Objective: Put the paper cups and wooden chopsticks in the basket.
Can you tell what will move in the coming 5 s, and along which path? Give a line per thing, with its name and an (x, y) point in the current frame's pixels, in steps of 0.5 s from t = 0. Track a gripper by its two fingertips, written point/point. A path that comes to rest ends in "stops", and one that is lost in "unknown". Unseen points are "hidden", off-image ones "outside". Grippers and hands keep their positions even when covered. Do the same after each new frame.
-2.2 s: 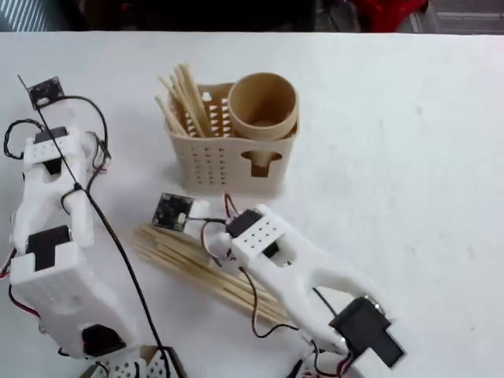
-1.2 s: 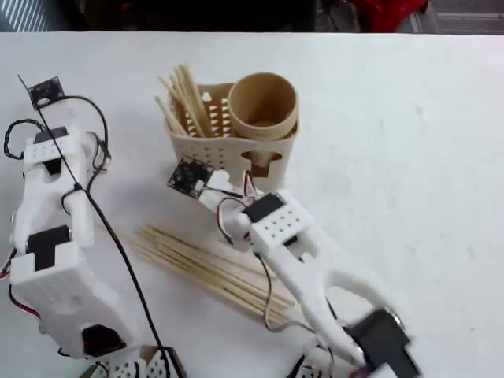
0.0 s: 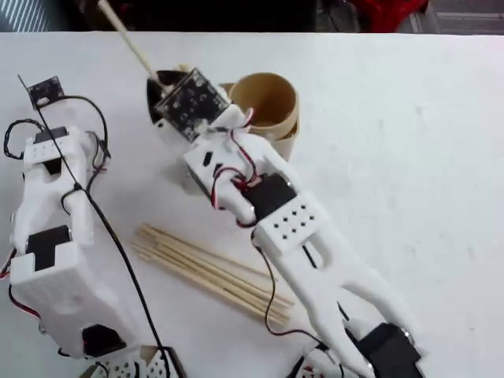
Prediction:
wooden chopstick: (153, 75) (161, 50) (167, 73) (189, 117) stops
wooden chopstick: (210, 252) (210, 252) (210, 252) (210, 252) (210, 252) (210, 252) (210, 252) (210, 253) (217, 231) (224, 203) (225, 157)
right gripper: (150, 77)/(155, 72) (153, 47)/(160, 41) (157, 60)/(169, 52) (180, 104)/(201, 92) (216, 216)/(233, 201) (225, 263)/(238, 248) (227, 264)/(238, 249) (231, 266)/(235, 260) (233, 243)/(237, 239) (236, 214)/(240, 209) (229, 166)/(235, 161)

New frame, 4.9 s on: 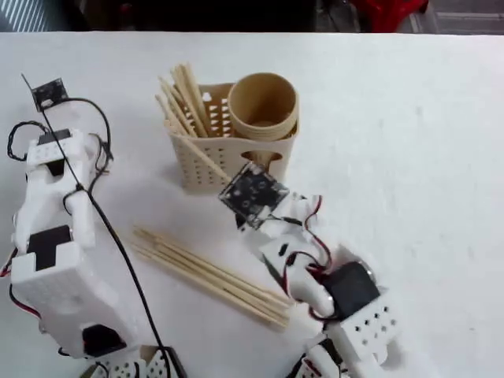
wooden chopstick: (231, 180) (201, 65) (173, 67) (189, 101) (195, 115) stops
wooden chopstick: (222, 272) (222, 272) (222, 272) (222, 272) (222, 272) (222, 272) (219, 264) (210, 237) (199, 205) (191, 164) (185, 108)
wooden chopstick: (205, 261) (205, 261) (205, 261) (205, 261) (205, 261) (205, 261) (207, 253) (208, 246) (209, 241) stops
wooden chopstick: (216, 269) (216, 269) (216, 269) (216, 269) (216, 269) (216, 269) (217, 259) (218, 253) (218, 248) stops
wooden chopstick: (206, 268) (206, 268) (206, 268) (206, 268) (206, 268) (206, 268) (208, 261) (209, 258) stops
wooden chopstick: (203, 272) (203, 272) (203, 272) (203, 272) (203, 272) (203, 272) (203, 266) (203, 262) stops
left gripper: (80, 161)/(85, 159) (80, 161)/(85, 159) (80, 161)/(85, 159) (80, 161)/(85, 159) (64, 166)/(69, 164) (58, 169)/(63, 167) stops
right gripper: (238, 191)/(243, 186) (196, 67)/(206, 62) (169, 68)/(178, 64) (177, 87)/(193, 76) (198, 190)/(217, 173) (216, 270)/(226, 251) (221, 269)/(226, 261) (218, 243)/(222, 238) (214, 215)/(217, 210) (204, 172)/(208, 167) (187, 107)/(193, 102)

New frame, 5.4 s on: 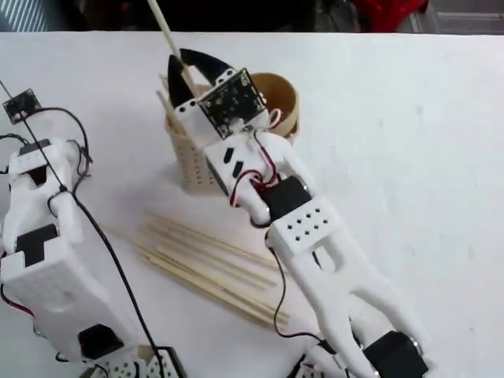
wooden chopstick: (181, 63) (202, 103) (217, 110) (224, 113) stops
wooden chopstick: (209, 238) (209, 238) (209, 238) (210, 238) (211, 238) (215, 236) (220, 234) (223, 235) (227, 226) (194, 169) (141, 73)
wooden chopstick: (218, 245) (218, 245) (218, 245) (218, 245) (218, 245) (225, 241) (232, 237) (236, 239) (242, 234) (220, 192) (164, 98)
right gripper: (172, 55)/(181, 50) (187, 121)/(206, 102) (208, 218)/(219, 198) (218, 255)/(226, 236) (222, 252)/(229, 236) (221, 247)/(227, 234) (221, 242)/(226, 231) (225, 241)/(229, 233) (232, 231)/(235, 226) (204, 182)/(211, 175) (141, 81)/(150, 73)

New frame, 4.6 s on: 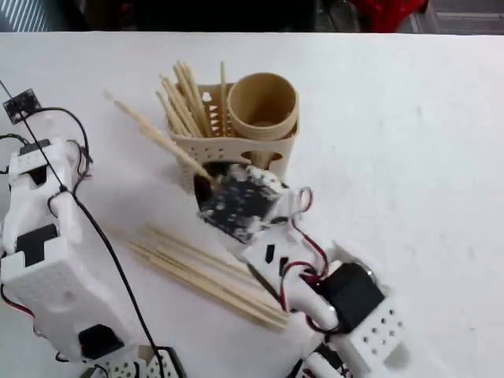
wooden chopstick: (185, 156) (130, 52) (161, 52) (181, 102) (188, 115) (191, 120) stops
wooden chopstick: (214, 183) (151, 77) (169, 71) (187, 114) (187, 122) stops
wooden chopstick: (210, 255) (210, 255) (210, 255) (210, 255) (210, 255) (210, 255) (211, 250) (213, 242) (214, 233) stops
wooden chopstick: (203, 259) (203, 259) (203, 259) (203, 259) (203, 259) (203, 259) (209, 255) (220, 247) (230, 240) (234, 237) (235, 238)
wooden chopstick: (223, 282) (223, 282) (223, 282) (223, 282) (223, 282) (223, 282) (226, 274) (230, 261) (234, 247) (236, 242) (236, 242)
wooden chopstick: (213, 279) (213, 279) (213, 279) (213, 279) (213, 279) (213, 279) (213, 269) (215, 254) (216, 239) (217, 232) (217, 232)
left gripper: (61, 169)/(65, 168) (61, 169)/(65, 168) (61, 169)/(65, 168) (61, 169)/(65, 168) (61, 169)/(65, 168) (61, 169)/(65, 168) (64, 168)/(70, 169) (70, 165)/(78, 171) (76, 162)/(85, 173) (119, 181)/(126, 197) (185, 214)/(190, 238)
right gripper: (197, 171)/(204, 164) (128, 59)/(136, 50) (151, 50)/(160, 44) (157, 58)/(181, 39) (178, 184)/(191, 162) (195, 262)/(201, 238) (221, 268)/(227, 248) (255, 250)/(263, 234) (288, 231)/(299, 220) (322, 235)/(333, 228) (358, 253)/(366, 251)

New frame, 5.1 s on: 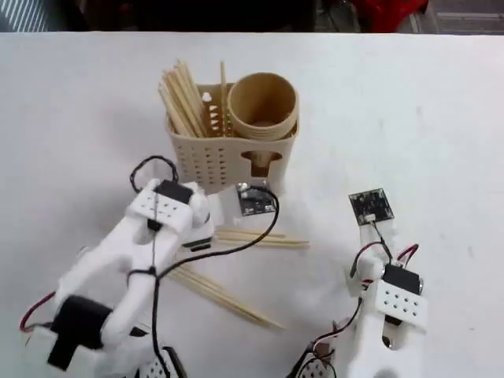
wooden chopstick: (224, 113) (224, 113) (224, 113) (224, 113) (224, 113) (223, 113) (221, 113) (214, 113) (206, 113) stops
wooden chopstick: (235, 238) (233, 234) (232, 217) (236, 183) (238, 120) (228, 58) (218, 50) (212, 57) (206, 67) (197, 72) (200, 105)
wooden chopstick: (236, 242) (235, 238) (231, 225) (231, 198) (245, 136) (257, 63) (225, 54) (220, 59) (222, 68) (219, 82) (208, 105)
wooden chopstick: (217, 232) (216, 231) (215, 218) (217, 186) (217, 127) (216, 68) (212, 61) (207, 68) (203, 78) (197, 89) (196, 110)
left gripper: (198, 220)/(202, 246) (203, 225)/(205, 240) (206, 219)/(207, 224) (206, 189)/(207, 196) (204, 137)/(207, 143) (199, 83)/(205, 88) (209, 62)/(217, 64) (206, 75)/(215, 77) (200, 97)/(210, 98) (195, 108)/(206, 111) (182, 122)/(199, 125)

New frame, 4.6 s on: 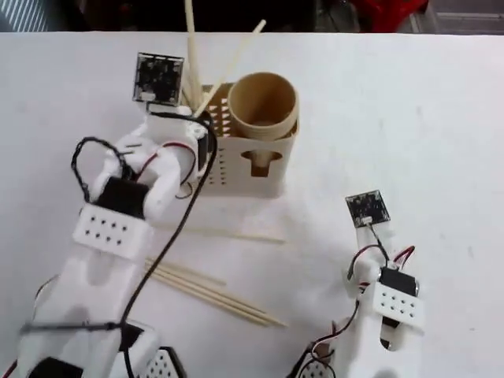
wooden chopstick: (195, 72) (201, 113) stops
wooden chopstick: (218, 85) (206, 110) (205, 110) (204, 110) (203, 112) (213, 116) (200, 102) (261, 206) (264, 252) (256, 259) (255, 258)
wooden chopstick: (196, 91) (196, 115) stops
left gripper: (194, 110)/(205, 113) (180, 124)/(198, 128) (167, 135)/(191, 137) (180, 143)/(226, 151) (189, 146)/(222, 151) (193, 148)/(203, 150) (152, 168)/(159, 172) (197, 226)/(199, 232) (202, 234)/(202, 246) (152, 209)/(160, 225) (98, 169)/(111, 176)
right gripper: (363, 258)/(370, 257) (363, 258)/(370, 257) (363, 258)/(370, 257) (363, 258)/(370, 257) (363, 258)/(370, 257) (363, 258)/(370, 257) (363, 258)/(370, 257) (363, 258)/(370, 257) (363, 258)/(370, 257) (353, 257)/(360, 254) (297, 260)/(303, 251)

